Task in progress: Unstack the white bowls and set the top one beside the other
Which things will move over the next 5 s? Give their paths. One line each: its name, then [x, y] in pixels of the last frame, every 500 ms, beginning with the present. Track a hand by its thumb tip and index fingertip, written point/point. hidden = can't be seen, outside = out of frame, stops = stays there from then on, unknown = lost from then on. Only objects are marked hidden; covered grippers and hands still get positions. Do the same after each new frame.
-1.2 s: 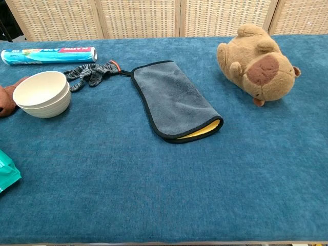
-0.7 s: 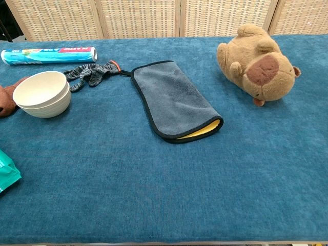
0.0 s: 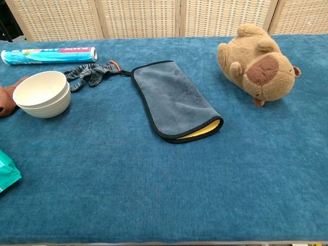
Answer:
left robot hand: outside outside [0, 103]/[12, 88] [13, 103]/[26, 88] [19, 107]/[33, 93] [19, 109]/[32, 96] [18, 110]/[31, 97] [18, 108]/[31, 95] [20, 108]/[31, 96] [21, 106]/[32, 96] [21, 104]/[28, 99]

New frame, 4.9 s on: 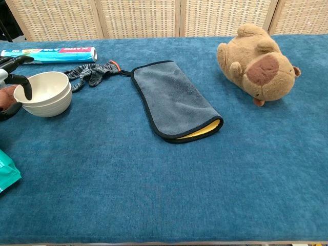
white bowl: [43, 91] [43, 92] [43, 91] [43, 80] [50, 61] [73, 54] [96, 65] [110, 83] [116, 96] [115, 109] [106, 109]
left robot hand: [21, 104]/[29, 99] [20, 103]/[25, 99] [18, 96]/[22, 93] [16, 84]/[20, 81] [22, 65]/[27, 62] [46, 57]/[50, 54] [69, 68]/[74, 65] [83, 86]/[88, 83] [89, 99]/[94, 97] [89, 112]/[93, 110] [82, 120]/[89, 105]

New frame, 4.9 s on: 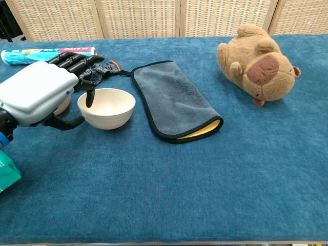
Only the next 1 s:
left robot hand: [84, 118]/[89, 107] [75, 128]/[92, 97] [53, 85]/[63, 48]

